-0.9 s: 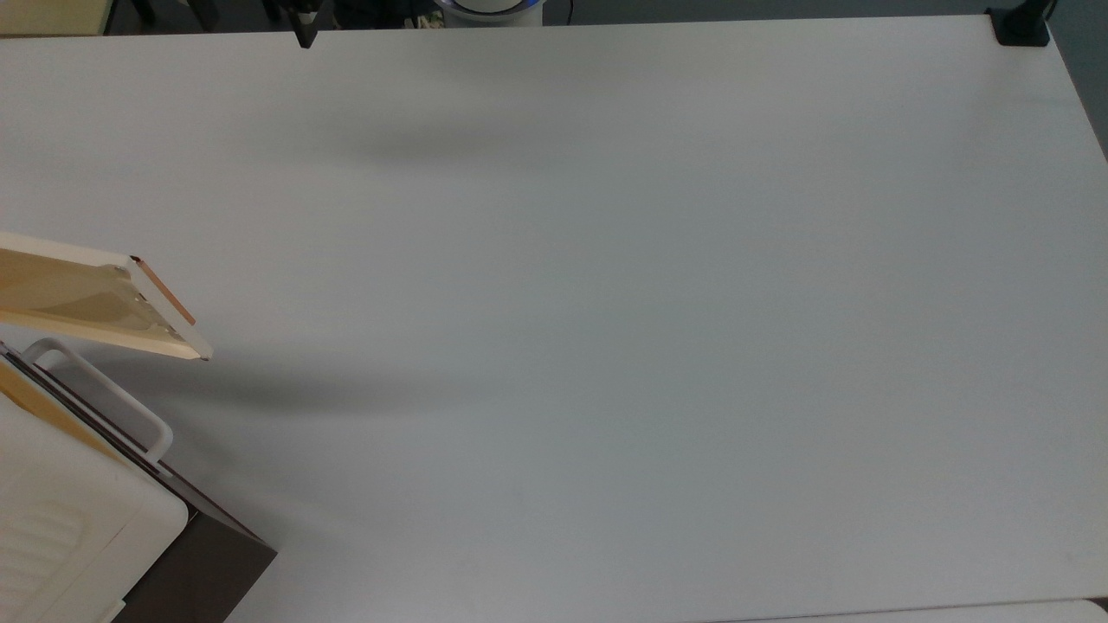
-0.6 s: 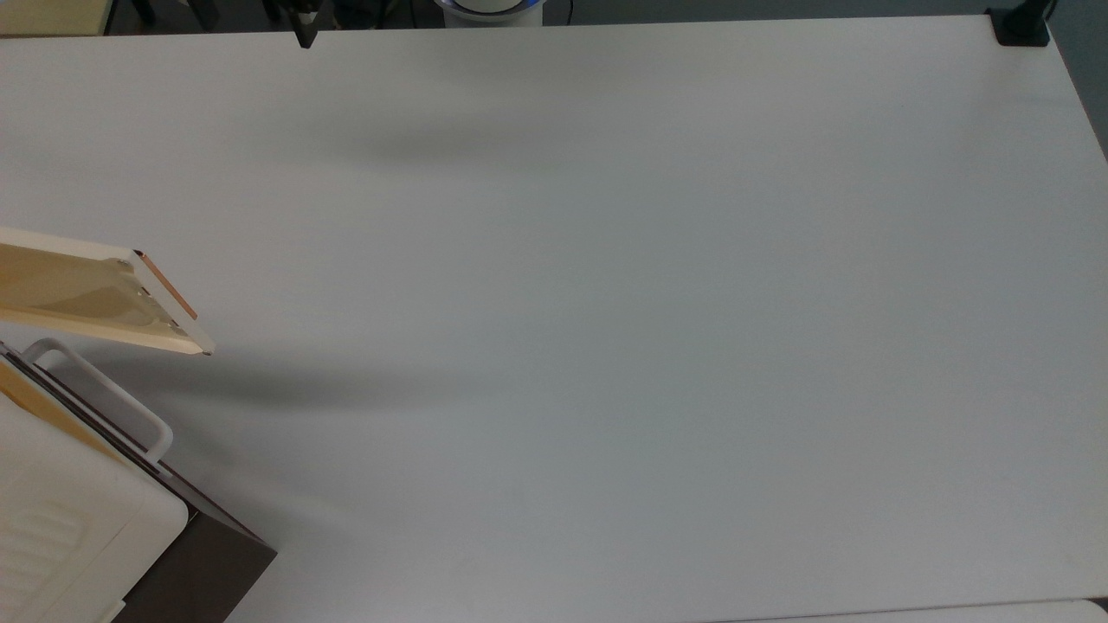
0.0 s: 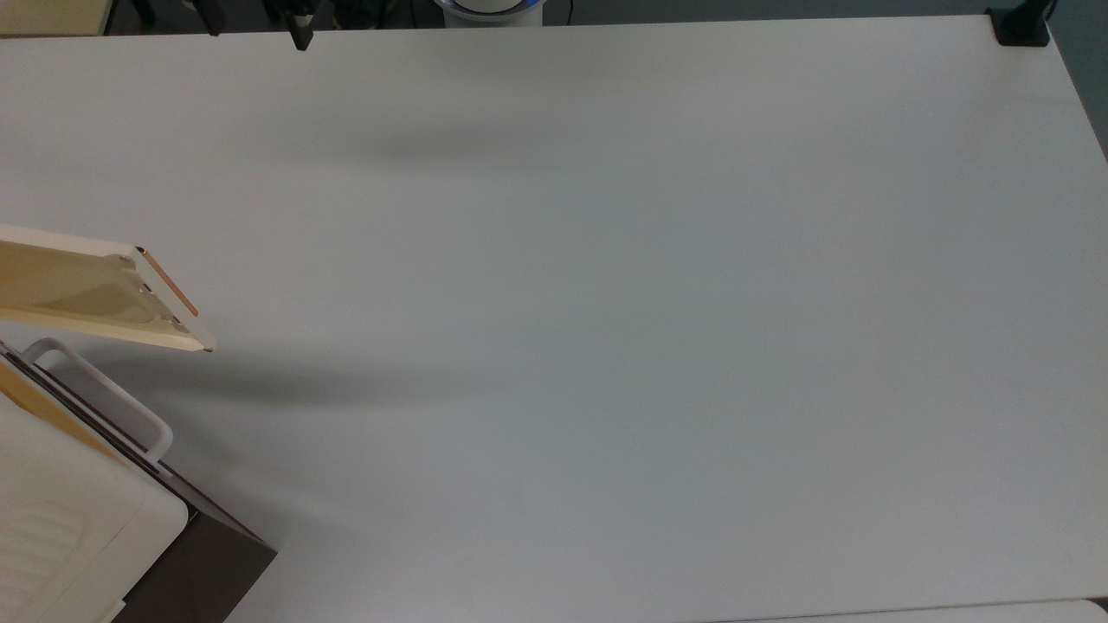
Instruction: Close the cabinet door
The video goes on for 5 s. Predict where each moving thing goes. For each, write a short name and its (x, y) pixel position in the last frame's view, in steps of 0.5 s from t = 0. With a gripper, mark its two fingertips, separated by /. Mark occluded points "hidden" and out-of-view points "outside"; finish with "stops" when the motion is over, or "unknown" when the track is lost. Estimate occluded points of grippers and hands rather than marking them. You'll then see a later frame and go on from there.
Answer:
cream cabinet door with copper handle: (71, 286) (73, 284) (73, 282) (69, 294) (45, 381) (49, 381) (44, 392) (37, 402) stops
gripper: (218, 39)/(300, 51) (213, 74)/(238, 77) (131, 156)/(132, 156) (37, 220)/(38, 220) (8, 297)/(11, 298) outside outside/(2, 352) outside/(7, 381) outside outside (211, 232)/(226, 235)

